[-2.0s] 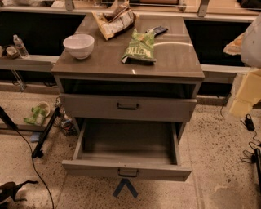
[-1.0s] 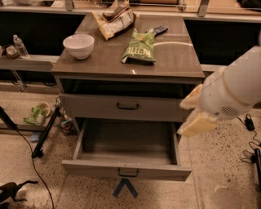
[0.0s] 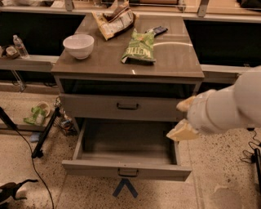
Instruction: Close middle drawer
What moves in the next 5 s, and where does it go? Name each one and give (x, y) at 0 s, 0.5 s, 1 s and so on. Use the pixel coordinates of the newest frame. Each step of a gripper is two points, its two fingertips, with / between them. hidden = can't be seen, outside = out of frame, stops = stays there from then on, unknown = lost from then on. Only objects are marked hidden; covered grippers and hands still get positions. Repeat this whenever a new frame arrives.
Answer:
robot gripper: (177, 107)/(167, 136) (192, 90)/(181, 125) (197, 81)/(180, 136) (196, 81)/(179, 138) (180, 107)/(170, 139) (161, 144)/(158, 158) (155, 157)/(155, 165) (153, 162)/(153, 168) (151, 167)/(150, 172) (149, 169)/(147, 175) (146, 172)/(144, 178)

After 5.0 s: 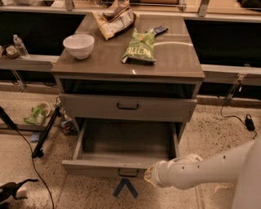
grey drawer with black handle: (128, 150) (128, 148) (128, 145) (128, 143) (128, 142) (128, 141) (128, 140) (128, 140) (128, 140) (128, 140) (128, 137)
robot gripper: (146, 172)/(144, 178) (146, 168)/(144, 173) (143, 165)/(141, 170) (139, 162)/(137, 167) (138, 160)/(136, 165) (137, 157)/(136, 162) (137, 157)/(135, 162) (137, 157)/(135, 162) (137, 157)/(135, 162) (137, 156)/(136, 161) (138, 150)/(136, 155)

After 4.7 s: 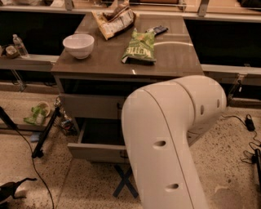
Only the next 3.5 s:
grey drawer with black handle: (128, 140) (128, 136) (129, 133) (129, 131) stops
robot gripper: (137, 155)/(136, 160) (138, 147)/(136, 152) (138, 143)/(136, 148) (138, 139)/(136, 144) (138, 136)/(136, 141) (138, 139)/(137, 144) (146, 146)/(144, 151) (153, 153)/(151, 158)

